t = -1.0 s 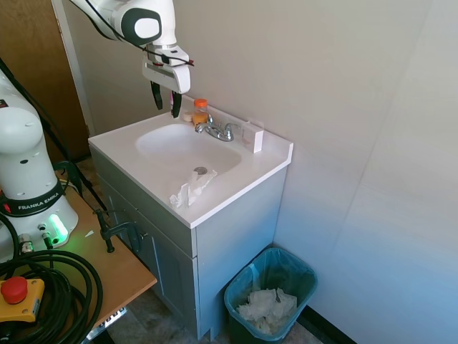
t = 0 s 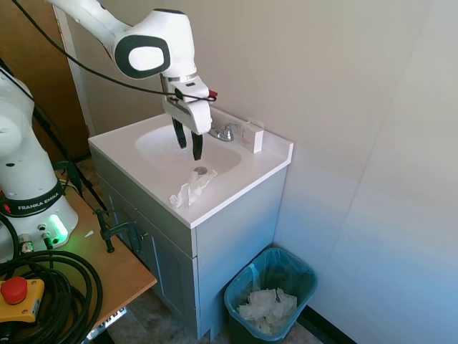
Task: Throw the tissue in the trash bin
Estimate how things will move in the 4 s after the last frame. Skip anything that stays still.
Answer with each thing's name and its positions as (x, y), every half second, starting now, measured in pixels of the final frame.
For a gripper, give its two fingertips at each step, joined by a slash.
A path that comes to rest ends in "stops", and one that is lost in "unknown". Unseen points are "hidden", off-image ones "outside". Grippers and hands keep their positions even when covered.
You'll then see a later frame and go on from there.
crumpled white tissue: (192, 189) (193, 190) (194, 191) (195, 192) (197, 188) (212, 167) (267, 163) (289, 206) (286, 208)
robot gripper with black fingers: (184, 148)/(198, 160) (185, 166)/(198, 178) (187, 184)/(199, 197) (189, 189)/(197, 198) (193, 188)/(197, 192) (207, 168)/(210, 173) (261, 165)/(263, 169) (286, 206)/(287, 211) (281, 207)/(283, 211)

